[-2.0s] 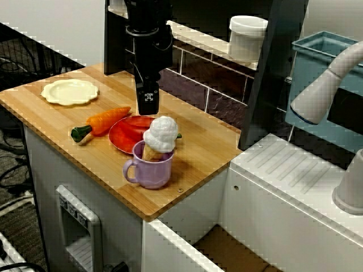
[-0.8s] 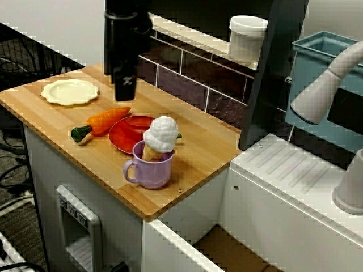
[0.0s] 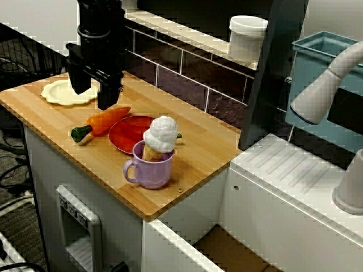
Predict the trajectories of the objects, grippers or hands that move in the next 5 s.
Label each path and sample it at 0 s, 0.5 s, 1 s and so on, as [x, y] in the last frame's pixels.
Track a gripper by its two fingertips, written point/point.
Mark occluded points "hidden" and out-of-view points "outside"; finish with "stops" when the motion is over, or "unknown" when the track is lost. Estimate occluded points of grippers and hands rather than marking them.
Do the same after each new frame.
orange toy carrot: [101, 123] [101, 123] [102, 124] [102, 123] [103, 121] [99, 100] [87, 83] [65, 69] [56, 64] [64, 77] [65, 87]
red toy chili pepper: [148, 133] [148, 133] [144, 129] [139, 129] [136, 135] stops
red plate: [137, 135] [137, 135] [137, 133] [134, 134] [129, 141] stops
black robot gripper: [105, 108]/[81, 92] [107, 119]/[79, 105] [112, 134]/[85, 119] [111, 136]/[88, 122] [108, 134]/[89, 121] [104, 112]/[87, 100] [90, 96]/[78, 83] [68, 82]/[57, 70] [59, 77]/[48, 65] [69, 90]/[57, 77] [74, 98]/[59, 80]

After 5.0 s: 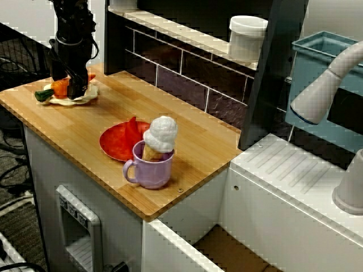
black robot gripper: [74, 98]/[59, 80] [80, 96]/[65, 80] [97, 96]/[83, 81] [114, 100]/[106, 83] [122, 107]/[130, 90] [121, 114]/[138, 100] [120, 122]/[147, 109] [123, 128]/[149, 115] [125, 134]/[151, 120] [129, 141]/[154, 126] [129, 144]/[153, 129]

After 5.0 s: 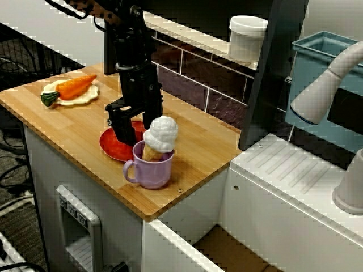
red toy chili pepper: [136, 136] [135, 136] [133, 136] [136, 126] [136, 106] [138, 96] [146, 84] [153, 73] [157, 65] [159, 64] [158, 68]
black robot gripper: [129, 144]/[153, 129] [125, 146]/[147, 131] [125, 146]/[141, 133] [123, 131]/[139, 119] [121, 113]/[136, 101] [123, 102]/[139, 91] [131, 90]/[147, 77] [138, 78]/[153, 65] [142, 70]/[158, 58] [143, 70]/[159, 57] [142, 74]/[158, 61]

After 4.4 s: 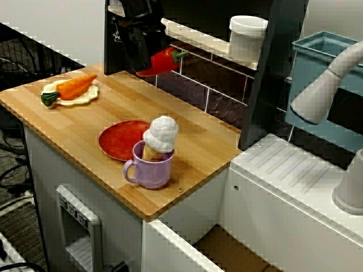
red toy chili pepper: [159, 63] [158, 67] [158, 71] [163, 72] [150, 69] [130, 69] [111, 65] [92, 59] [75, 61] [62, 69] [48, 77]
black robot gripper: [143, 69]/[159, 56] [142, 73]/[158, 60] [142, 77]/[157, 64] [147, 79]/[161, 66] [136, 77]/[147, 65] [126, 80]/[128, 67] [113, 76]/[106, 63] [96, 70]/[84, 58] [81, 74]/[66, 61] [68, 81]/[54, 69] [56, 89]/[41, 77]

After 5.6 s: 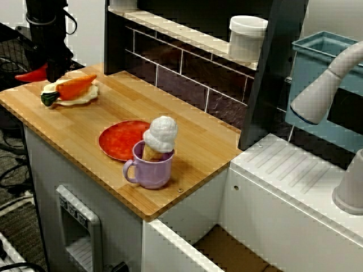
red toy chili pepper: [45, 71] [45, 68] [46, 67] [50, 69] [48, 75] [46, 82] [41, 82] [37, 84] stops
black robot gripper: [54, 81]/[37, 70] [53, 77]/[37, 66] [53, 76]/[38, 66] [58, 78]/[42, 68] [61, 81]/[43, 71] [63, 83]/[43, 73] [62, 87]/[40, 74] [62, 88]/[38, 75] [63, 86]/[40, 73] [62, 81]/[38, 68] [52, 77]/[29, 64]

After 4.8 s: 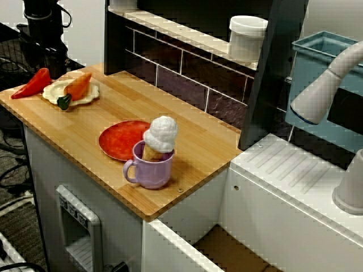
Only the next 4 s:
black robot gripper: [56, 78]/[32, 66] [47, 75]/[24, 62] [42, 73]/[19, 61] [41, 73]/[18, 60] [42, 74]/[20, 62] [43, 76]/[21, 63] [43, 79]/[20, 66] [45, 84]/[24, 71] [47, 86]/[25, 73]

